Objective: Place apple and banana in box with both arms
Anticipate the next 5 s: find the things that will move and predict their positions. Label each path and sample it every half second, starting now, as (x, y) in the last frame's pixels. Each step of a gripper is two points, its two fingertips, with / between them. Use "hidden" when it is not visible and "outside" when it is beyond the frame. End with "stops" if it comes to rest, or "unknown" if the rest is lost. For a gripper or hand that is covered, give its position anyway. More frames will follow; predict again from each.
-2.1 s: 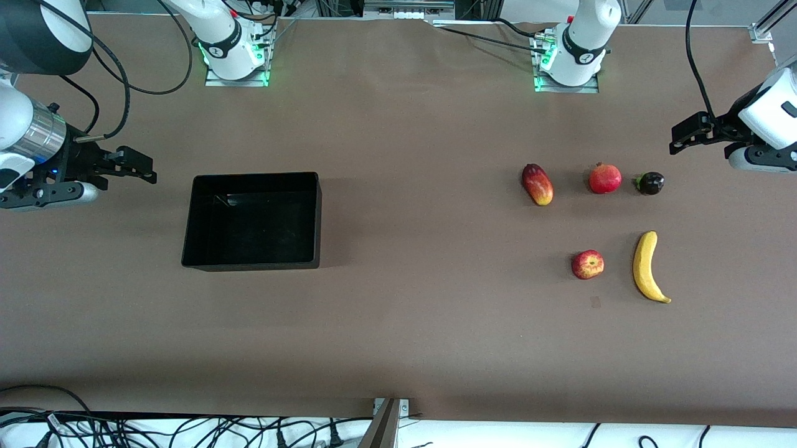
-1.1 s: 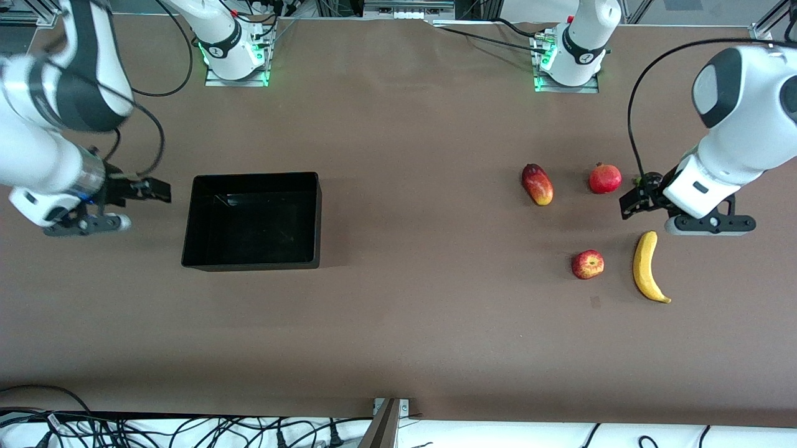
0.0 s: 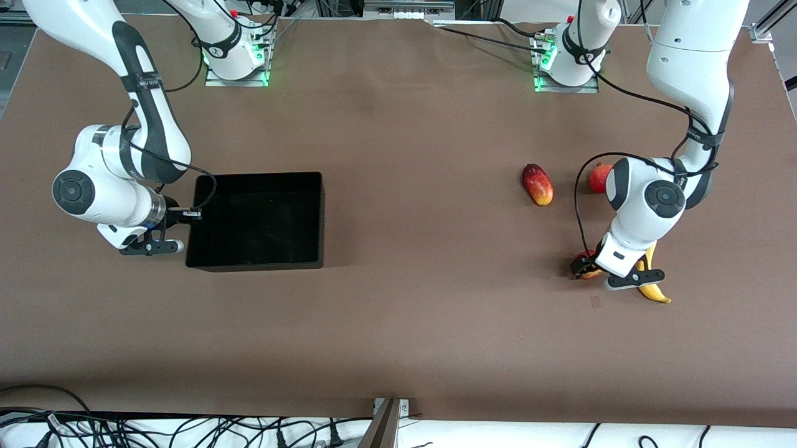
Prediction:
black box: (255, 220) (265, 221) (267, 221) (267, 221) (269, 223) (286, 226) (370, 233) (425, 233) (432, 232) stops
red-yellow apple: (588, 264) (585, 264) (584, 264) (584, 262) (585, 254) (581, 238) (549, 223) (504, 208) (487, 202) (478, 199) hidden
robot's left gripper: (578, 277)/(610, 271) (579, 279)/(597, 275) (580, 280)/(597, 277) (580, 280)/(597, 276) (578, 269)/(596, 266) (579, 254)/(598, 250) (547, 243)/(567, 236) (499, 227)/(518, 217) (482, 220)/(500, 209) (473, 226)/(490, 215) (437, 228)/(453, 217)
robot's right gripper: (193, 221)/(197, 221) (269, 224)/(269, 224) (229, 233)/(237, 233) (188, 229)/(216, 229) (200, 222)/(213, 221) (217, 223)/(219, 222) (308, 218)/(310, 218) (368, 214)/(369, 214) (375, 211)/(379, 211) (330, 232)/(359, 234) (202, 219)/(242, 221)

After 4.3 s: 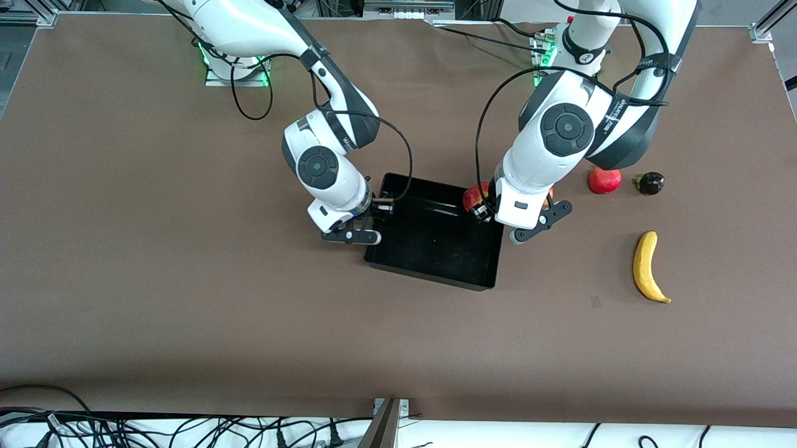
red-yellow apple: (478, 199) hidden hidden hidden hidden hidden (410, 198) stops
yellow banana: (648, 268) (648, 268) (648, 268) (648, 268) (648, 268) (648, 268) (648, 268) (648, 268) (648, 268) (649, 268) (627, 252)
robot's left gripper: (478, 219)/(496, 209) (455, 228)/(471, 217) (422, 225)/(437, 215) (409, 217)/(423, 207) (409, 221)/(430, 208) (433, 219)/(459, 196) (531, 240)/(566, 222) (617, 268)/(657, 269) (630, 278)/(666, 287) (634, 274)/(656, 278) (629, 261)/(642, 263)
robot's right gripper: (365, 217)/(381, 218) (255, 241)/(292, 245) (157, 191)/(199, 193) (127, 165)/(172, 167) (114, 171)/(160, 174) (108, 171)/(155, 175) stops

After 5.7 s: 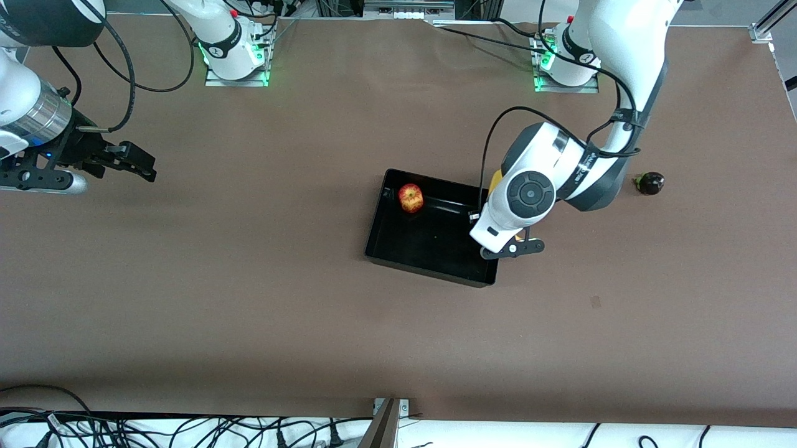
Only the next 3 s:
yellow banana: (498, 207) (474, 221) (458, 225) (456, 233) stops
robot's left gripper: (486, 219)/(499, 217) (462, 236)/(475, 233) (448, 239)/(460, 236) (447, 248)/(458, 244) (444, 252)/(459, 247) (441, 248)/(471, 237) (473, 232)/(507, 216)

